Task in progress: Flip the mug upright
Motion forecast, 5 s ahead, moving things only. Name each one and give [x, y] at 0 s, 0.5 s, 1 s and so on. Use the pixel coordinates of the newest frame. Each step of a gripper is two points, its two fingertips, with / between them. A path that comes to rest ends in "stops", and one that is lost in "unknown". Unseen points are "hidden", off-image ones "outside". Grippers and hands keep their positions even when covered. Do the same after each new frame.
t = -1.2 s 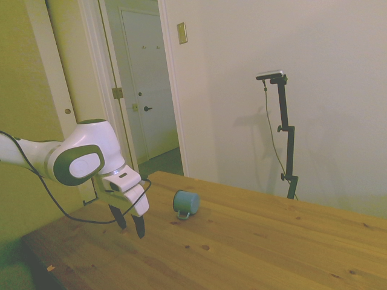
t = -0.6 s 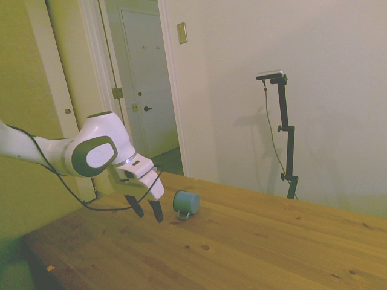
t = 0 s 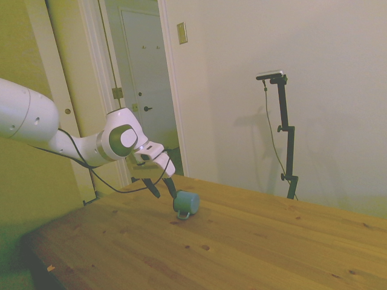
blue enamel mug: [186, 204] [186, 204] [186, 204] [186, 204] [186, 204] [186, 204] [187, 204] [188, 204] [190, 196] [185, 182] [172, 186]
gripper: [174, 198]/[159, 196] [176, 188]/[163, 192] [179, 186]/[169, 194] [185, 184]/[178, 195] [189, 183]/[183, 194] [192, 184]/[187, 195] [193, 186]/[188, 196] [193, 190]/[190, 195] [192, 191]/[192, 192] [190, 168]/[190, 168] [191, 189]/[191, 189]

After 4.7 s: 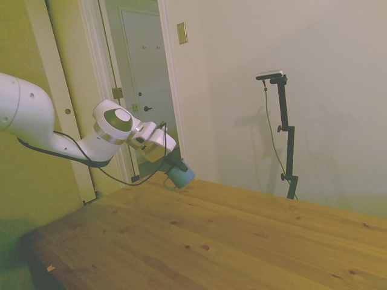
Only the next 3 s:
blue enamel mug: [179, 174] [167, 195] [167, 194] [169, 203] [170, 207] stops
gripper: [186, 170]/[186, 170] [181, 195]/[181, 195] [177, 196]/[177, 196] [178, 203]/[178, 203] [180, 207]/[180, 207] [181, 207]/[181, 207] [182, 197]/[175, 194]

